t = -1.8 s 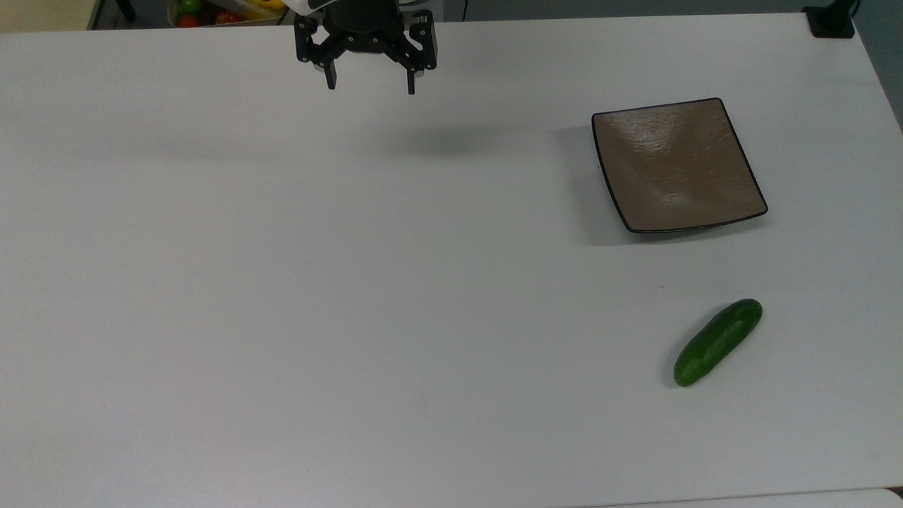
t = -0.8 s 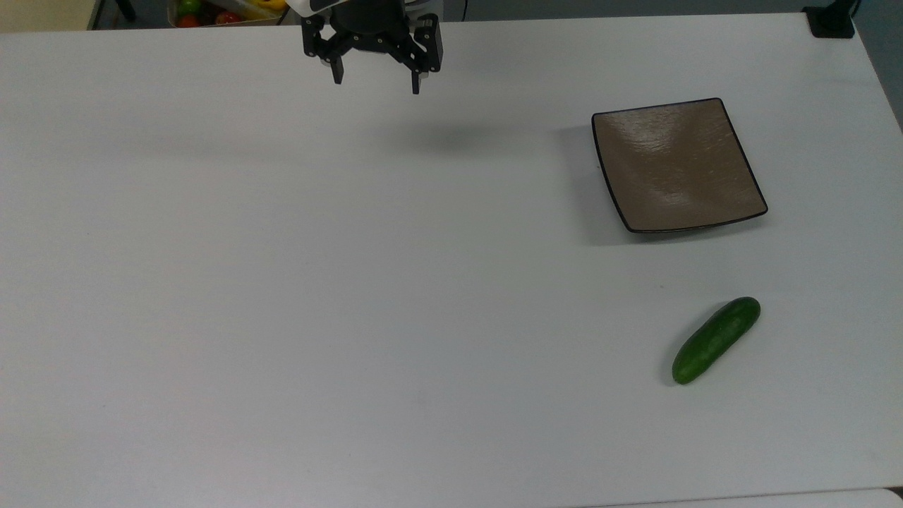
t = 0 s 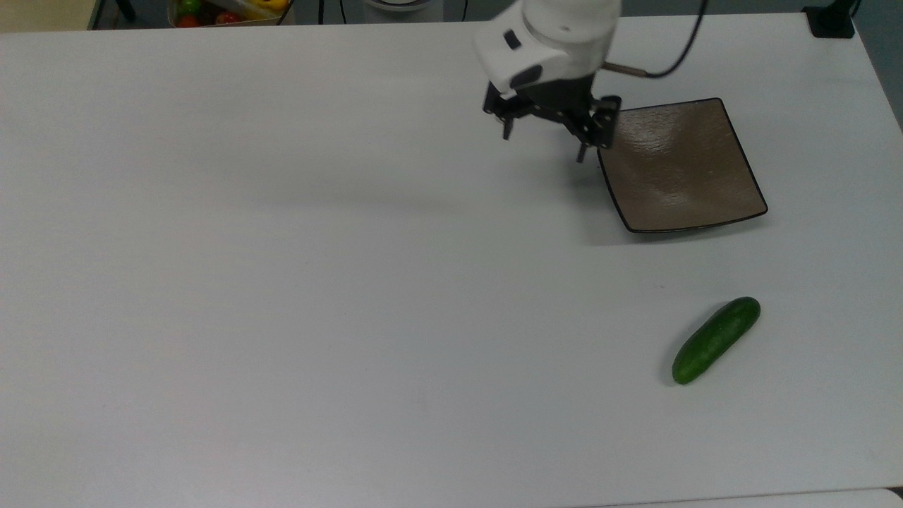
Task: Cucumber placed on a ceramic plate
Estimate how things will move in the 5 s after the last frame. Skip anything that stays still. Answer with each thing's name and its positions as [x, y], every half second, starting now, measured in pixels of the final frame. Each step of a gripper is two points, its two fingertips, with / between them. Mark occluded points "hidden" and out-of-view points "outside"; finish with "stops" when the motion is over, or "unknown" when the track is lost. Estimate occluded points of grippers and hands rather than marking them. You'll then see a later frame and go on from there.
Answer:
green cucumber: [715, 340] [715, 340] [715, 340] [715, 340] [715, 340] [715, 340] [715, 340] [717, 346] [718, 349] [718, 349] [734, 338]
gripper: [508, 132]/[575, 153] [605, 189]/[669, 215] [661, 258]/[726, 279] [673, 297]/[737, 314] [681, 312]/[745, 325] [685, 312]/[749, 325] [690, 313]/[753, 324] [710, 318]/[759, 325] [718, 321]/[753, 326] [720, 322]/[753, 327] [737, 315]/[772, 319]

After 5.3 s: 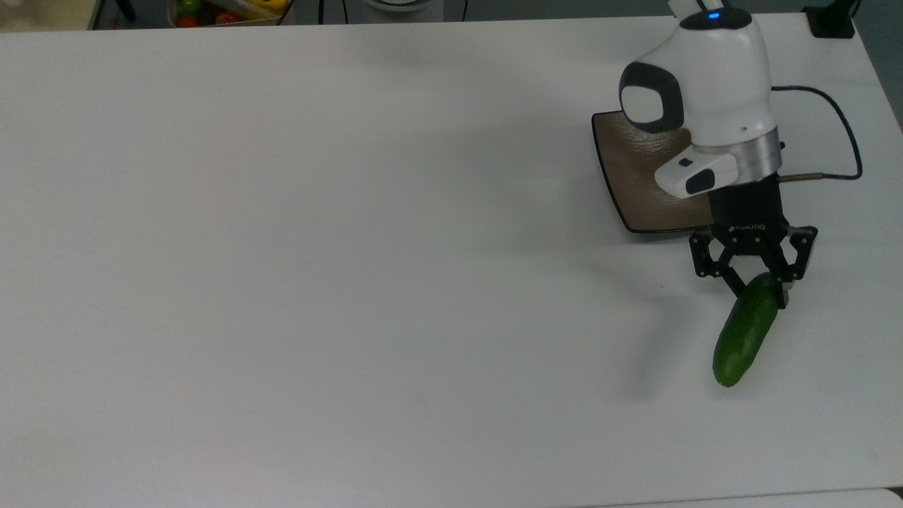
green cucumber: [746, 329] [735, 272] [695, 193] [669, 161] [661, 163] [675, 168] stops
gripper: [744, 303]/[781, 305] [734, 246]/[773, 247] [687, 154]/[723, 158] [663, 124]/[699, 128] [650, 114]/[714, 122] [589, 100]/[652, 98] [472, 98]/[538, 96] [352, 84]/[422, 93] [297, 80]/[365, 95] [304, 86]/[372, 98] [308, 86]/[378, 90]

